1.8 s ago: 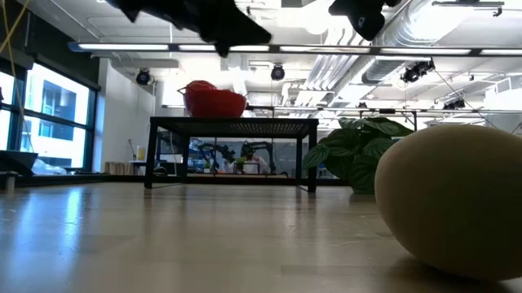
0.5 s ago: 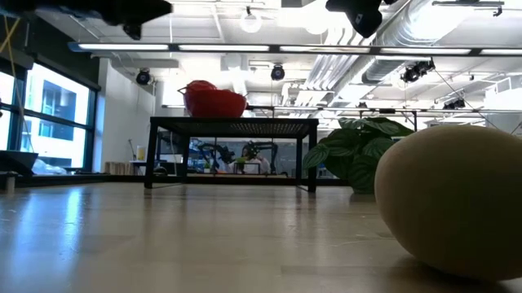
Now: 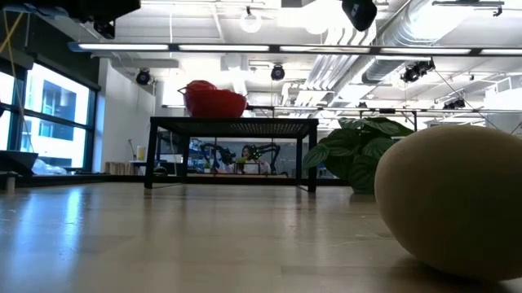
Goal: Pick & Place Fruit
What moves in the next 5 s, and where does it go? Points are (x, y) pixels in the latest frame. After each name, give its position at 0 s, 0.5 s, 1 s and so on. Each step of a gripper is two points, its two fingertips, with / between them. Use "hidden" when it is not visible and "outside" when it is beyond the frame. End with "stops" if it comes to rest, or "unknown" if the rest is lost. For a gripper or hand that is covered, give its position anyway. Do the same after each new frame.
brown kiwi: (465, 202) (465, 202) (465, 202) (465, 202) (465, 202) (465, 202) (465, 202) (465, 202) (465, 202) (471, 202) (478, 203)
robot's left gripper: (141, 4)/(141, 4) (138, 21)/(138, 21) stops
robot's right gripper: outside (301, 4)/(301, 4) outside outside outside outside outside outside/(510, 8) (383, 77)/(514, 106) (379, 128)/(514, 169) (378, 164)/(514, 216)

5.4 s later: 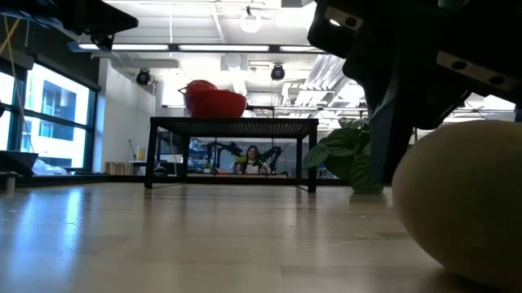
brown kiwi: (484, 203) (515, 199) (518, 202) (520, 202) (519, 203) (517, 203) (517, 203) (517, 203) (516, 203) (514, 201) (512, 197)
robot's right gripper: (383, 187)/(512, 243) (381, 208)/(454, 239) (335, 153)/(359, 167) outside outside outside outside (493, 31)/outside (422, 127)/outside (450, 251)/outside (446, 258)/outside

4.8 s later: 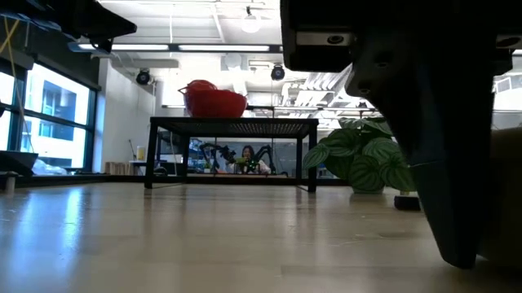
brown kiwi: (511, 198) (515, 196) (518, 196) (498, 183) (377, 115) (268, 64) (244, 44) (235, 47) (227, 64) (220, 76) (217, 83)
robot's left gripper: (136, 28)/(136, 28) (136, 29)/(136, 29) (136, 29)/(136, 29) (136, 29)/(136, 29) (136, 29)/(136, 29) (135, 32)/(135, 32) (135, 30)/(135, 30) (142, 21)/(142, 21) (148, 16)/(148, 16) stops
robot's right gripper: (450, 262)/outside (441, 246)/outside (448, 251)/outside (449, 249)/outside (312, 145)/(364, 153) (246, 75)/(270, 84) (222, 39)/(239, 52) (221, 41)/(233, 54) (210, 57)/(221, 67) (206, 68)/(218, 77) (206, 75)/(218, 82)

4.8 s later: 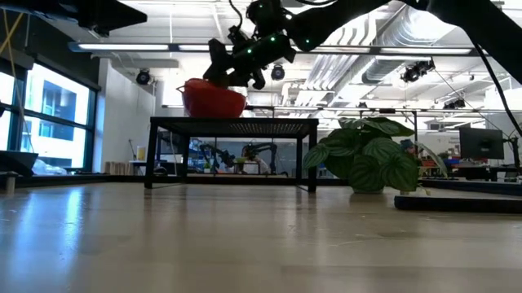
robot's left gripper: (148, 18)/(148, 18) (148, 18)/(148, 18) (148, 18)/(148, 18) (148, 19)/(148, 19) (148, 21)/(148, 21) (147, 26)/(147, 26) (146, 26)/(146, 26) (146, 26)/(146, 26) (145, 29)/(145, 29) (144, 34)/(144, 34) (144, 34)/(144, 34)
robot's right gripper: (205, 76)/(218, 83) (204, 75)/(216, 82) (205, 78)/(220, 86) (205, 61)/(221, 70) (224, 32)/(236, 41) (258, 20)/(264, 28) (302, 41)/(303, 44) (331, 17)/(331, 17) (355, 61)/(355, 61) (444, 104)/(444, 104) (442, 104)/(437, 113)

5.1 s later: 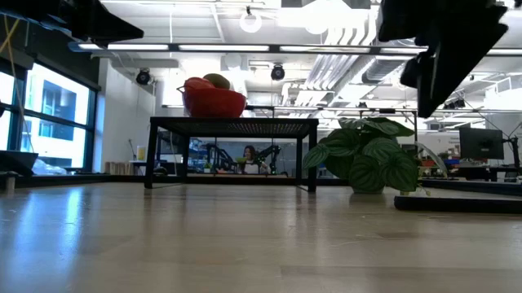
black-handled knife: (477, 204) (477, 204) (477, 204) (477, 204) (475, 204) (473, 203) (440, 147) (374, 80) (319, 74) (285, 79) (285, 99)
robot's left gripper: (144, 34)/(144, 34) (144, 35)/(144, 35) (144, 35)/(144, 35) (144, 36)/(144, 36) (142, 42)/(142, 42) stops
robot's right gripper: (436, 103)/(426, 116) (446, 135)/(422, 145) (460, 201)/(437, 197) (463, 216)/(440, 210) (461, 221)/(446, 217) (458, 215)/(451, 213) (412, 139)/(408, 143) (322, 67)/(324, 73) (284, 51)/(288, 55) (265, 75)/(269, 78) (270, 92)/(274, 95)

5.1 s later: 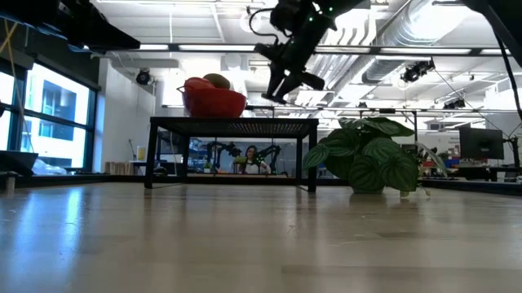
black-handled knife: (285, 103) (289, 119) hidden hidden hidden hidden hidden hidden hidden hidden hidden
robot's left gripper: (141, 45)/(141, 45) (141, 45)/(141, 45) (141, 45)/(141, 45) (141, 45)/(141, 45) (142, 43)/(142, 43) (142, 40)/(142, 40) (143, 38)/(143, 38) (126, 13)/(126, 13) (118, 19)/(118, 19) (118, 28)/(118, 28) (121, 40)/(121, 40)
robot's right gripper: (269, 98)/(273, 100) (271, 115)/(275, 117) (270, 117)/(276, 120) (263, 106)/(272, 111) (260, 74)/(260, 74) (229, 86)/(229, 86) (230, 72)/(230, 72) (303, 56)/(303, 56) (345, 34)/(345, 34) (378, 23)/(378, 23) (401, 17)/(401, 17)

